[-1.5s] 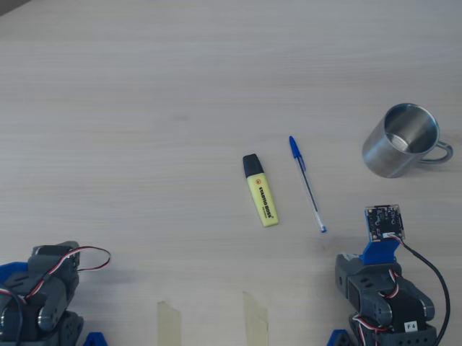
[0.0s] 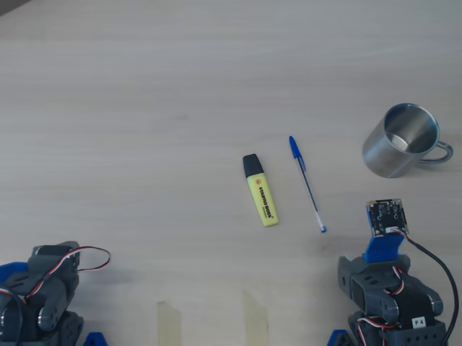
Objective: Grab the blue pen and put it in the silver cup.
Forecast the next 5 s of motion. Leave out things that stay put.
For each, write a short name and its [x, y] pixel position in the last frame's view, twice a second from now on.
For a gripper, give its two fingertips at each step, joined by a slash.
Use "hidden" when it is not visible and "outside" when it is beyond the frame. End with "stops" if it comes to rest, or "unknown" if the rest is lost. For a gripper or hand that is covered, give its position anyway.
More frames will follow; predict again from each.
blue ballpoint pen: [308, 185] [308, 185] [308, 185] [308, 185] [308, 185] [308, 185] [308, 185] [308, 185] [307, 185] [301, 188] [295, 191]
gripper: [345, 246]/[381, 256] [324, 222]/[363, 227] [282, 201]/[320, 199] [259, 196]/[294, 191] [256, 184]/[292, 181] [271, 177]/[306, 176] [284, 175]/[319, 178] [282, 171]/[316, 174] [283, 171]/[306, 173] [290, 180]/[292, 180] [291, 182]/[293, 182]

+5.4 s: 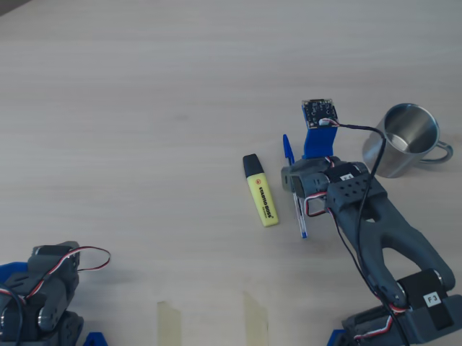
blue ballpoint pen: [295, 186] [281, 150] [292, 102] [337, 59] [381, 50] [425, 41] [431, 56] [418, 78] [405, 99] [395, 87] [392, 61]
gripper: [289, 171]/[291, 171] [275, 150]/[277, 150] [271, 91]/[273, 91] [351, 28]/[353, 29] [418, 15]/[420, 16] [432, 26]/[434, 26] [435, 46]/[437, 47] [418, 69]/[419, 70] [406, 90]/[408, 90] [396, 89]/[398, 89] [404, 41]/[406, 42]

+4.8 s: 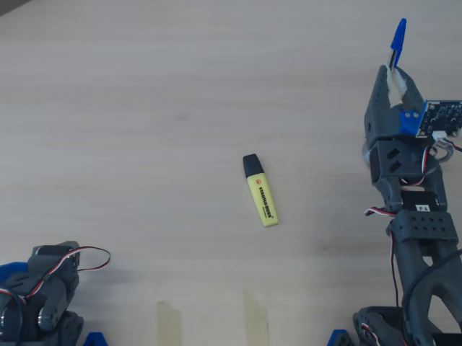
blue ballpoint pen: [390, 74] [396, 41] [387, 34] [379, 44] [396, 43] [422, 35] [426, 45] [409, 62] [416, 57] [448, 31] [446, 59]
gripper: [392, 60]/[394, 61] [399, 22]/[401, 23] [386, 25]/[388, 25] [379, 32]/[381, 32] [383, 32]/[385, 32] [429, 26]/[430, 26] [426, 36]/[428, 37] [412, 53]/[413, 54] [413, 43]/[415, 44] outside [455, 46]/[457, 47]

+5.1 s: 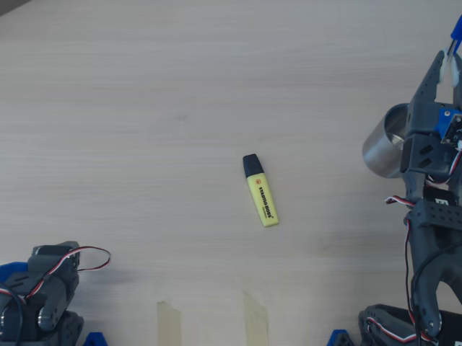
blue ballpoint pen: [446, 59] [436, 76] [426, 93] [416, 106] [406, 113] [401, 118] stops
gripper: [448, 50]/[450, 51] [437, 61]/[439, 61] [425, 79]/[426, 80] [420, 98]/[422, 99] [420, 99]/[424, 101] [421, 99]/[438, 106] [416, 88]/[444, 97] [387, 112]/[416, 119] [351, 161]/[379, 164] [347, 196]/[374, 200] [339, 241]/[365, 247]

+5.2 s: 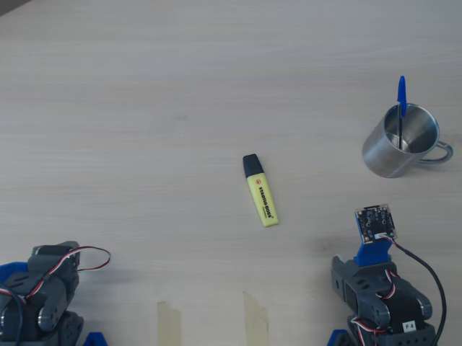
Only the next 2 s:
gripper: [338, 248]/[364, 254] [339, 249]/[341, 249] stops

